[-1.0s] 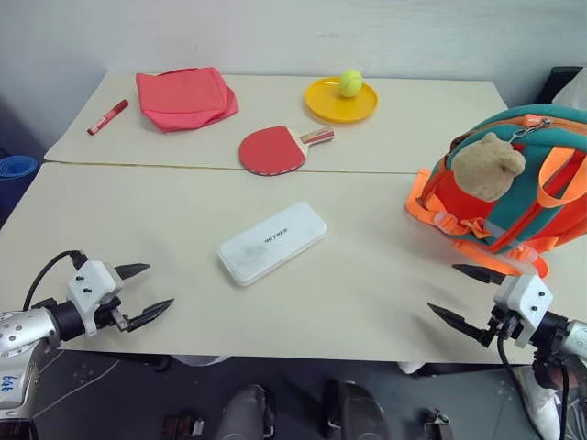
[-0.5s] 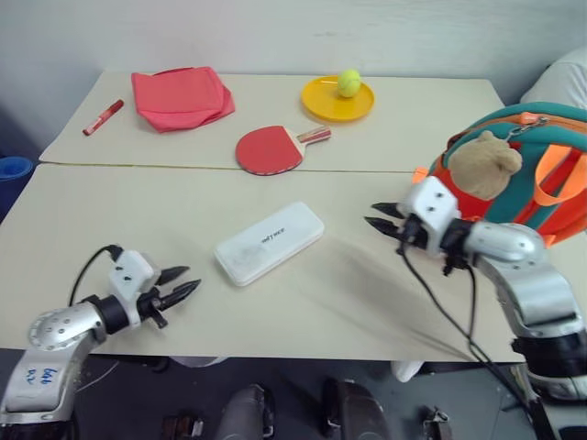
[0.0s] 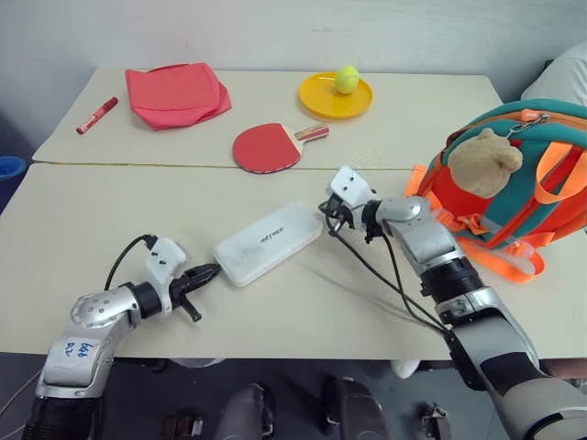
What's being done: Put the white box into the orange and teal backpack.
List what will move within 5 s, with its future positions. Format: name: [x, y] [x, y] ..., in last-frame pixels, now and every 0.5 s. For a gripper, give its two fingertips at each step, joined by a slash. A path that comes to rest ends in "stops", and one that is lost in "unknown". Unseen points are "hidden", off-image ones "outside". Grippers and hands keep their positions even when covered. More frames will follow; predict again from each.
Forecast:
white box: [271, 244] [277, 253] [285, 261] [293, 269] [299, 276] [316, 280] [305, 285] [308, 285] [303, 284] [307, 282] [314, 251]
teddy bear zipper charm: [485, 167] [485, 167] [485, 167] [485, 167] [485, 167] [491, 173] [483, 170] [491, 173] [495, 174] [498, 175] [492, 170]
left gripper: [220, 266]/[221, 269] [221, 263]/[221, 267] [231, 264]/[229, 268] [241, 264]/[236, 269] [256, 262]/[248, 269] [279, 263]/[269, 274] [258, 268]/[249, 278] [262, 272]/[254, 277] [281, 280]/[273, 284] [282, 282]/[275, 286] [275, 265]/[271, 267]
right gripper: [319, 205]/[318, 208] [329, 235]/[329, 238] [344, 251]/[344, 254] [359, 267]/[359, 270] [366, 277]/[366, 280] [372, 277]/[372, 280] [372, 280]/[372, 282] [367, 289]/[367, 292] [361, 288]/[361, 291] [393, 299]/[384, 312] [559, 267]/[514, 286]

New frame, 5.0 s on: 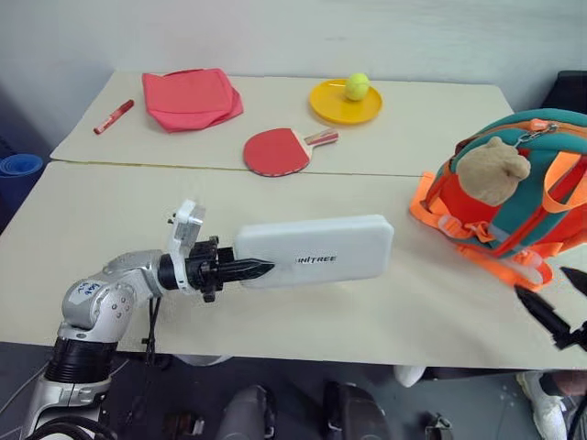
white box: [314, 251] [306, 253] [247, 215] [185, 164] [196, 144] [264, 209] hidden hidden hidden hidden hidden
orange and teal backpack: [520, 188] [515, 184] [475, 187] [396, 228] [381, 236] [386, 232] [395, 230] [387, 232] [388, 229] [384, 229] [381, 228]
teddy bear zipper charm: [492, 170] [469, 154] [392, 161] [339, 236] [331, 257] [332, 248] [317, 226] [314, 235] [303, 229] [280, 229] [256, 228]
left gripper: [275, 265]/[271, 267] [268, 266]/[264, 267] [218, 233]/[215, 235] [157, 189]/[153, 193] [153, 179]/[149, 184] [223, 223]/[219, 221] [345, 209]/[342, 207] [301, 222]/[303, 197] [242, 233]/[245, 194] [246, 236]/[248, 209] [250, 240]/[251, 223]
right gripper: [559, 267]/[514, 286] [483, 209]/[467, 216] [377, 205]/[370, 209] [372, 276]/[366, 280] [369, 287]/[362, 291] [368, 286]/[361, 290] [355, 275]/[349, 279] [348, 276]/[342, 279] [347, 266]/[340, 269] [348, 263]/[340, 266] [348, 261]/[341, 264]

